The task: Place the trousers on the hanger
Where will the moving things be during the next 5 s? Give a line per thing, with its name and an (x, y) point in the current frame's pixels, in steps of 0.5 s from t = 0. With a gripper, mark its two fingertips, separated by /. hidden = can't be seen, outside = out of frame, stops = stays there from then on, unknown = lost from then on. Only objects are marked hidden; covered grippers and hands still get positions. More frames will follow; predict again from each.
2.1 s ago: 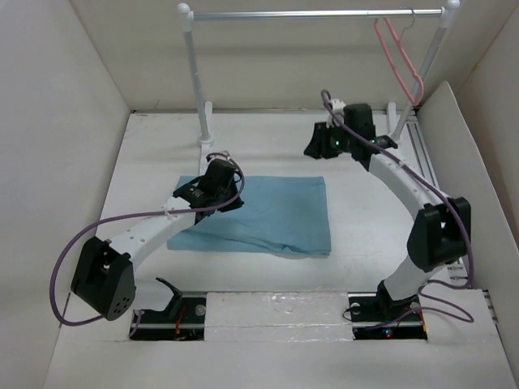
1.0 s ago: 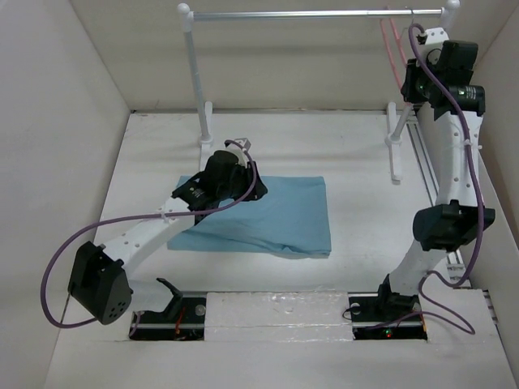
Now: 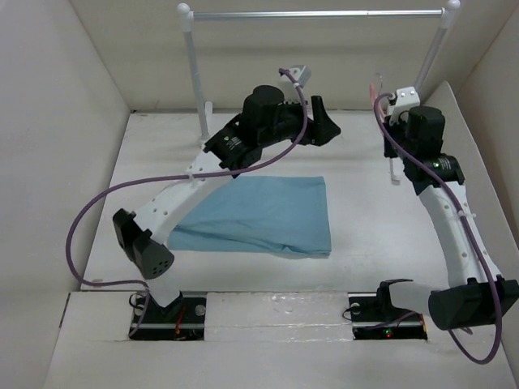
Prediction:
pink hanger: (376, 105) (357, 137) (344, 149) (340, 151) (331, 193) (328, 211) (324, 215) stops
robot's left gripper: (319, 126)/(338, 129) (334, 155)/(354, 154) (342, 160)/(359, 156) (351, 163)/(353, 161) (329, 205)/(330, 204) (331, 223)/(333, 222) (325, 226)/(326, 224) (323, 229)/(325, 228) stops
robot's right gripper: (387, 136)/(387, 136) (369, 164)/(369, 164) (356, 176)/(356, 176) (348, 186)/(349, 186) (343, 211)/(354, 206) (331, 215)/(331, 215) (327, 214)/(331, 213) (327, 209)/(331, 209) (320, 203)/(324, 203) (318, 210)/(324, 209) (317, 214)/(326, 213)

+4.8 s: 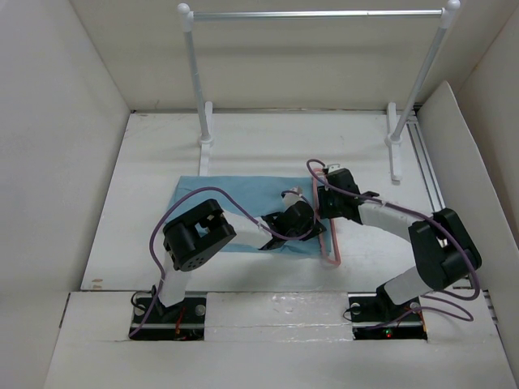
pink hanger: (324, 216) (322, 216) (309, 211) (297, 210) (293, 210) (282, 212) (279, 212) (274, 210) (271, 211) (271, 210) (276, 205)
light blue trousers: (252, 214) (249, 214) (262, 212) (271, 213) (273, 214) (279, 213) (281, 215) (274, 214) (273, 213) (281, 212) (285, 212)
robot's left gripper: (323, 229)/(325, 228) (321, 229)/(323, 228) (312, 224)/(314, 223) (295, 222)/(297, 222) (294, 222)/(296, 221) (280, 221)/(282, 221) (276, 221)/(279, 220) (272, 219)/(275, 218) (269, 219)/(272, 219) (267, 219)/(270, 219) (277, 211)/(279, 211)
robot's right gripper: (320, 212)/(327, 211) (315, 210)/(315, 210) (331, 208)/(331, 208) (352, 204)/(365, 205) (335, 236)/(340, 236) (355, 215)/(355, 215) (357, 225)/(358, 225) (344, 192)/(358, 194) (336, 190)/(336, 190) (353, 194)/(353, 194) (348, 193)/(358, 197)

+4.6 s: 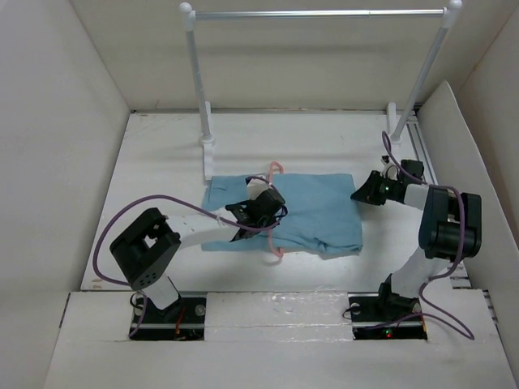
pink hanger: (272, 210) (277, 204) (283, 199) (285, 190) (279, 180) (287, 161) (292, 153) (299, 132) (315, 88) (369, 47) (400, 50)
light blue trousers: (283, 212) (285, 212) (287, 212) (287, 210) (284, 202) (291, 187) (286, 177) (304, 180) (327, 141) (362, 104) (390, 104)
robot's left gripper: (269, 218)/(272, 217) (278, 210)/(280, 210) (284, 200)/(287, 200) (285, 192)/(287, 192) (281, 186)/(284, 185) (286, 170)/(289, 170) (277, 130)/(297, 128) (254, 121)/(274, 119) (247, 142)/(267, 140) (250, 147)/(269, 145) (249, 150)/(268, 147)
robot's right gripper: (352, 196)/(354, 197) (348, 189)/(359, 192) (303, 221)/(310, 216) (274, 227)/(282, 221) (258, 219)/(262, 215) (261, 209)/(263, 208) (268, 189)/(270, 188) (303, 140)/(304, 139) (345, 81)/(345, 81) (404, 42)/(405, 42) (430, 45)/(431, 45)

